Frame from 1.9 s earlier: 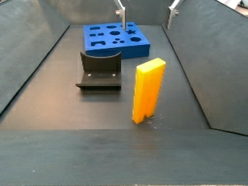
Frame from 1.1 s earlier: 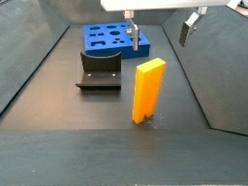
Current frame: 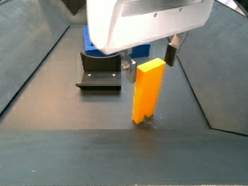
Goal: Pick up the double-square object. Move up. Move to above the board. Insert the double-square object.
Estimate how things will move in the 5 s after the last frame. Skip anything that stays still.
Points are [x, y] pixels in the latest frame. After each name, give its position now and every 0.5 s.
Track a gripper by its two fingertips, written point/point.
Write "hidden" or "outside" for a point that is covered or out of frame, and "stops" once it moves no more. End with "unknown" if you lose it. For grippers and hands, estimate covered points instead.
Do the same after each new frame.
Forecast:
yellow double-square peg: [148, 90] [148, 91] [147, 91] [147, 90] [147, 82] [152, 68] [161, 56] [167, 41] [174, 26] [163, 16] [153, 8]
gripper: [133, 79]/[166, 65] [140, 84]/[160, 75] [142, 82]/[157, 75] [141, 82]/[156, 75] [140, 74]/[155, 67] [144, 56]/[160, 50] [162, 41]/[178, 35] [183, 12]/[199, 9] outside outside outside

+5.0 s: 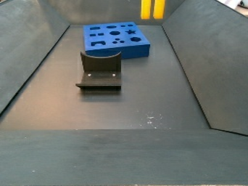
yellow double-square peg: [153, 8] [145, 3] [140, 2] [134, 1] [128, 1] [121, 1] [113, 1] [108, 2] [104, 4] [100, 5] [97, 8]

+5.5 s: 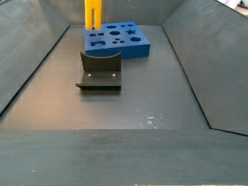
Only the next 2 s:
yellow double-square peg: [93, 10] [94, 12] [95, 15] [96, 17] [97, 20]
gripper: outside outside outside [90, 2]/[101, 3] [91, 10]/[102, 11]

